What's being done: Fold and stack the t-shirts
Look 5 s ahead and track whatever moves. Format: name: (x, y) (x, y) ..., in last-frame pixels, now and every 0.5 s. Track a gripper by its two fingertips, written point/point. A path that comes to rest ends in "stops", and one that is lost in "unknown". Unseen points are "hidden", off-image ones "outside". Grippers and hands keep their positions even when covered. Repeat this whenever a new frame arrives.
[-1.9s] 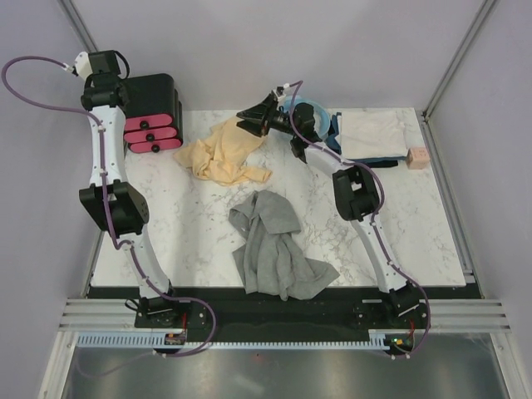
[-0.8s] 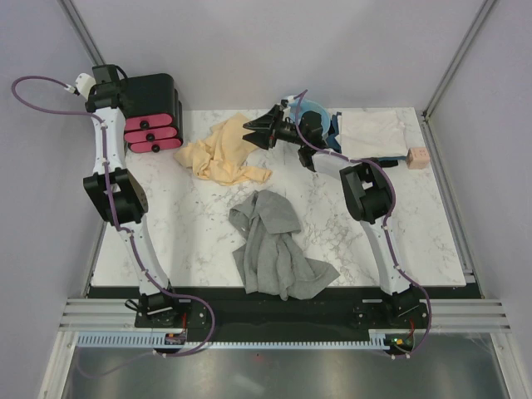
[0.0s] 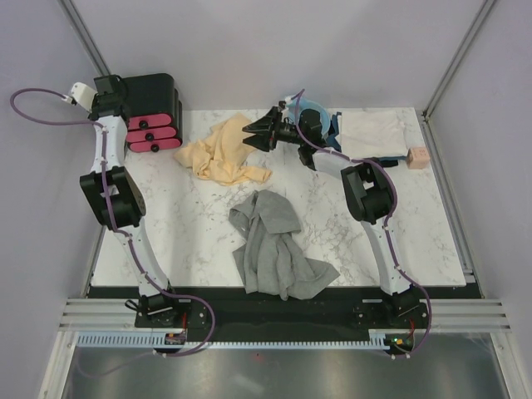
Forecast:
black and pink drawer unit: (152, 113) (152, 113) (152, 113) (152, 113) (154, 111) (159, 109) (176, 108) (188, 108) (198, 108) stops
yellow t-shirt: (224, 154) (224, 154) (224, 154) (224, 154) (224, 154) (224, 154) (224, 154) (230, 154) (238, 154) stops
robot's left gripper: (114, 119)/(114, 119) (108, 115)/(108, 115) (108, 126)/(108, 126) (116, 139)/(116, 139) (132, 139)/(132, 139) (138, 138)/(138, 138) (156, 137)/(156, 137) (184, 140)/(185, 140) (174, 138)/(183, 131) (178, 145)/(187, 139) (192, 162)/(202, 156)
robot's right gripper: (243, 132)/(244, 142) (244, 127)/(244, 138) (245, 137)/(246, 147) (246, 142)/(247, 152) (241, 150)/(243, 160) (239, 153)/(241, 162) (240, 157)/(242, 166) (242, 157)/(243, 167) (246, 150)/(248, 159) (259, 155)/(268, 162) (290, 187)/(305, 191)

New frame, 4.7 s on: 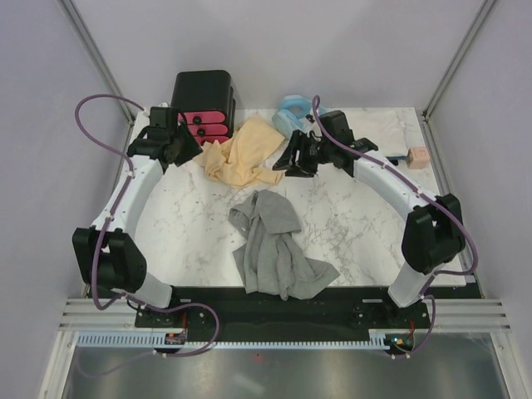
robot's left gripper: (191, 156)/(200, 150) (197, 173)/(209, 167) (215, 214)/(227, 208) (209, 228)/(221, 221) (209, 232)/(220, 225) (208, 234)/(219, 228) (209, 235)/(220, 228) stops
robot's right gripper: (274, 168)/(285, 174) (298, 202)/(315, 206) (284, 213)/(302, 210) (273, 212)/(290, 203) (264, 222)/(280, 210) (264, 225)/(280, 213) (260, 225)/(275, 213) (271, 221)/(271, 221) (272, 202)/(272, 202) (276, 207)/(279, 205) (268, 213)/(278, 205)

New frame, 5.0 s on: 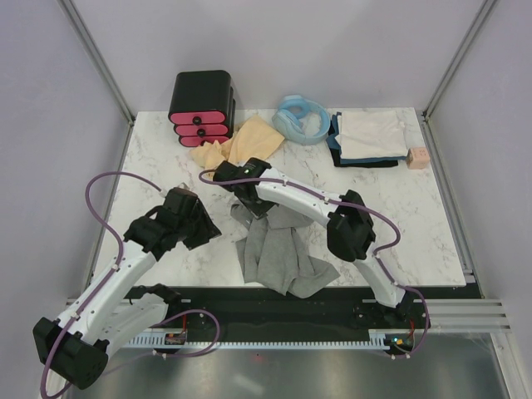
grey t-shirt: (279, 246) (279, 246) (279, 246) (279, 246) (279, 246) (277, 240) (258, 177) (289, 172) (299, 205) (305, 222) (311, 226)
robot's left gripper: (209, 238)/(220, 232) (208, 239)/(219, 233) (185, 241)/(195, 233) (183, 245)/(194, 237) (184, 246)/(194, 238) (183, 244)/(193, 237) (186, 240)/(196, 233) (191, 236)/(200, 228) (194, 236)/(203, 229) (201, 232)/(210, 225) (202, 231)/(211, 225)
robot's right gripper: (267, 214)/(277, 205) (260, 215)/(269, 206) (239, 215)/(251, 206) (229, 217)/(241, 208) (237, 214)/(237, 214) (239, 193)/(239, 193) (266, 110)/(266, 110) (280, 90)/(280, 90) (352, 149)/(352, 149) (363, 197)/(363, 197) (373, 211)/(379, 216)

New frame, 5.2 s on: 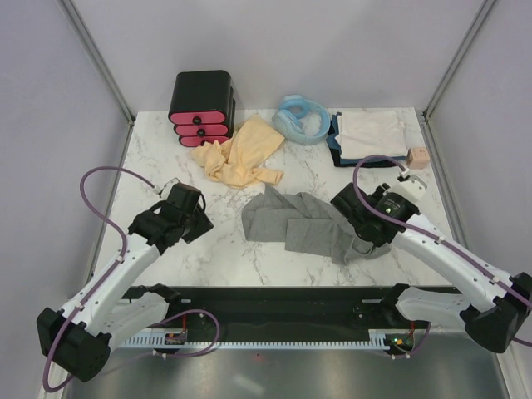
grey t-shirt: (314, 227) (321, 228) (326, 229) stops
robot's right gripper: (373, 207)/(380, 214) (364, 187)/(375, 194) (297, 224)/(312, 221) (285, 251)/(298, 244) (283, 255)/(296, 248) (283, 253)/(295, 246) (285, 253)/(287, 252) (293, 246)/(293, 246) (290, 214)/(290, 214) (289, 227)/(293, 225) (289, 228)/(296, 223)

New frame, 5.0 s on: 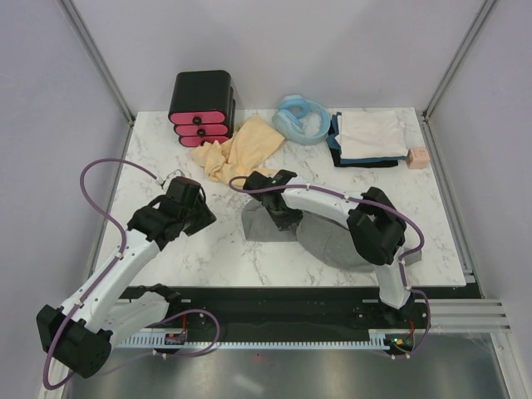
grey t-shirt: (327, 229) (327, 229) (327, 229) (327, 229) (327, 229) (328, 228) (324, 221) (320, 214) (320, 213) (324, 217) (329, 223)
robot's left gripper: (204, 222)/(214, 217) (205, 223)/(214, 217) (205, 223)/(215, 217) (205, 223)/(215, 217) (205, 223)/(215, 217) (205, 223)/(215, 217) (206, 223)/(218, 216) (209, 215)/(221, 208) (219, 194)/(231, 187) (232, 191)/(245, 186) (241, 193)/(253, 189)
robot's right gripper: (289, 228)/(297, 223) (295, 223)/(302, 218) (299, 220)/(306, 215) (297, 223)/(306, 218) (298, 221)/(306, 216) (305, 221)/(305, 221) (297, 178)/(297, 178) (327, 141)/(327, 141) (353, 141)/(353, 141) (369, 145)/(369, 145) (372, 141)/(372, 141)

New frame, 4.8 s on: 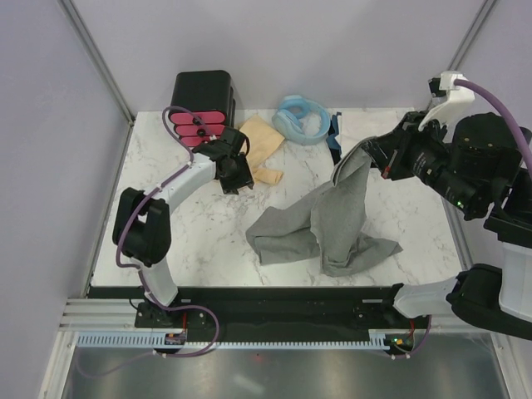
grey t-shirt: (328, 220) (330, 229) (330, 232) (330, 232) (330, 232) (330, 232) (331, 233) (328, 231) (306, 216) (285, 201) (270, 190)
robot's left gripper: (239, 192)/(252, 187) (251, 202)/(264, 200) (262, 220)/(275, 220) (267, 217)/(281, 217) (274, 214)/(287, 214) (275, 215)/(285, 216) (276, 216)/(282, 218) (281, 218)/(281, 218) (253, 206)/(253, 206) (188, 145)/(188, 145) (142, 148)/(142, 148)
robot's right gripper: (366, 142)/(366, 142) (361, 152)/(361, 152) (342, 159)/(342, 159) (340, 161)/(340, 161) (340, 161)/(340, 161) (342, 161)/(342, 161) (354, 161)/(354, 161) (355, 163)/(355, 163) (352, 165)/(352, 165) (368, 146)/(368, 146) (402, 133)/(402, 133)

